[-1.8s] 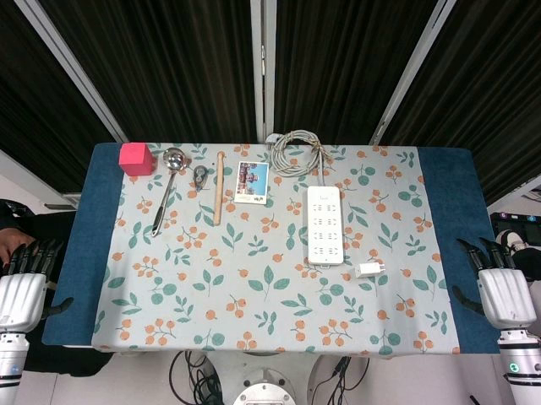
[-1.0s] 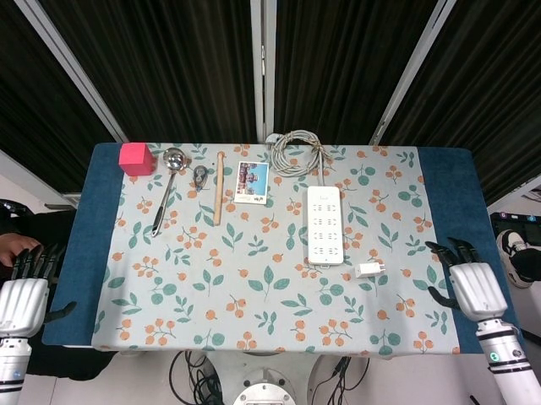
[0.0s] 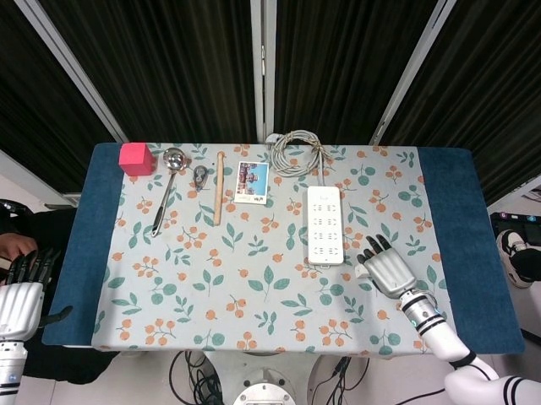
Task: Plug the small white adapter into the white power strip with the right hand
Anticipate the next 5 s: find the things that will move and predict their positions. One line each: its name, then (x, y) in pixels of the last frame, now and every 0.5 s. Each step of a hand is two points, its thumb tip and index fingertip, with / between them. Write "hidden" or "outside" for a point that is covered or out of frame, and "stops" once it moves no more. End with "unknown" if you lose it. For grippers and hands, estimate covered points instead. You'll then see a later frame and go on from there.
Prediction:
small white adapter: (369, 269) (367, 269) (363, 267) (362, 260) (363, 260) (364, 261) (364, 260) (361, 257) (355, 252) (334, 244) (325, 246)
right robot hand: (372, 278)/(358, 259) (366, 278)/(354, 262) (363, 273)/(357, 259) (363, 266)/(361, 252) (364, 269)/(360, 245) (370, 269)/(361, 242) (369, 268)/(359, 246) (362, 265)/(354, 247) (355, 259)/(350, 243) (334, 252)/(327, 236) (324, 254)/(317, 238)

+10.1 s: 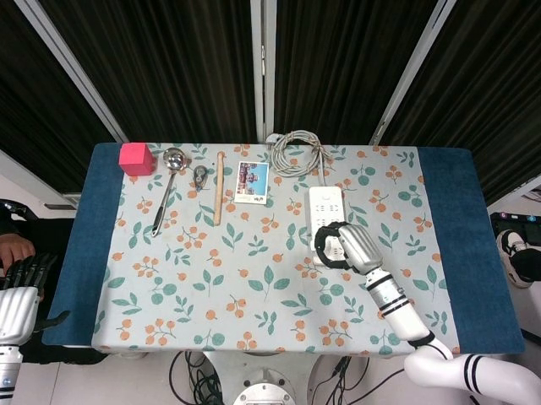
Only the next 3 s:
right robot hand: (319, 250)/(318, 247) (297, 246)/(296, 242) (294, 247)/(293, 244) (296, 249)/(295, 245) (300, 249)/(299, 245) (319, 246)/(319, 242) (343, 244)/(342, 240)

